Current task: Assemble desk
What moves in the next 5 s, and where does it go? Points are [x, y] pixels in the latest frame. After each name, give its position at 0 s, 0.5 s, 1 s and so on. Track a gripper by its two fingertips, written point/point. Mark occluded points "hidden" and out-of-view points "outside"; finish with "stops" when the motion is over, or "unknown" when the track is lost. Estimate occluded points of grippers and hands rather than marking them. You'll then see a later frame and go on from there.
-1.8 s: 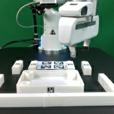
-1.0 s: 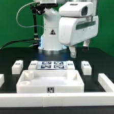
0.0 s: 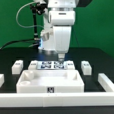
white square tabletop: [50, 82] [50, 82] [50, 82] [50, 82] [49, 83] [57, 84] [69, 84] [73, 84] stops
gripper: [61, 62]/[60, 56] [48, 72]/[48, 66] [47, 77]/[48, 72] [48, 75]/[48, 75] [48, 75]/[48, 75] [52, 77]/[52, 76] [67, 77]/[67, 77] [68, 78]/[67, 77] [68, 81]/[66, 74] [68, 81]/[66, 74] [70, 73]/[72, 67]

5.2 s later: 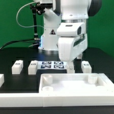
white table leg: [86, 68] [86, 68] [86, 68] [86, 68] [86, 68] [86, 68] [86, 68] [87, 68] [87, 68] [88, 64] [90, 48]
gripper: [73, 70]/[78, 64] [72, 69]/[83, 64] [81, 66]/[97, 63] [81, 65]/[98, 63] [81, 65]/[98, 64] [81, 65]/[97, 64] [82, 66]/[98, 66] [82, 69]/[97, 68] [86, 69]/[93, 68] [86, 68]/[93, 68] [88, 46]/[95, 45]

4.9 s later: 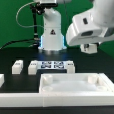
white table leg: [89, 48] [93, 48] [97, 49] [100, 51] [101, 56] [102, 61] [103, 65] [104, 68] [104, 69] [104, 71] [104, 71]
gripper: [88, 50]/[95, 49] [90, 48]/[97, 47] [96, 36]/[104, 34] [96, 35]/[105, 34] [90, 37]/[100, 37] [96, 44]/[105, 44] [97, 49]/[106, 49] [98, 52]/[106, 52] [99, 56]/[107, 55] [97, 56]/[108, 55] [93, 56]/[112, 55]

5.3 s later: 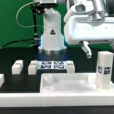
gripper: [93, 56]/[112, 55] [99, 57]/outside [97, 61]/outside [99, 60]/[111, 58] [99, 60]/[110, 59] [100, 60]/[109, 60] [98, 60]/[113, 60] [90, 63]/[113, 60] [92, 62]/[111, 58] [96, 63]/[109, 60] [98, 61]/[109, 61]

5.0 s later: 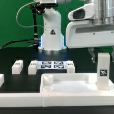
gripper: [98, 61]/[109, 61] [101, 61]/[109, 62] [102, 60]/[110, 63] [88, 62]/[111, 62] [92, 64]/[113, 60] [98, 63]/[109, 62] [99, 62]/[109, 63] [105, 62]/[111, 64] [105, 61]/[112, 64] [97, 62]/outside [94, 64]/outside

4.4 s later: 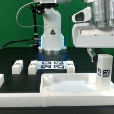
gripper: [98, 62]/outside [93, 63]/outside [99, 63]/[111, 62] [98, 63]/[108, 63] [99, 62]/[106, 64] [102, 62]/[105, 64] [103, 61]/[104, 64] [103, 55]/[107, 59] [105, 43]/[111, 46] [105, 43]/[112, 45] [95, 45]/[108, 46]

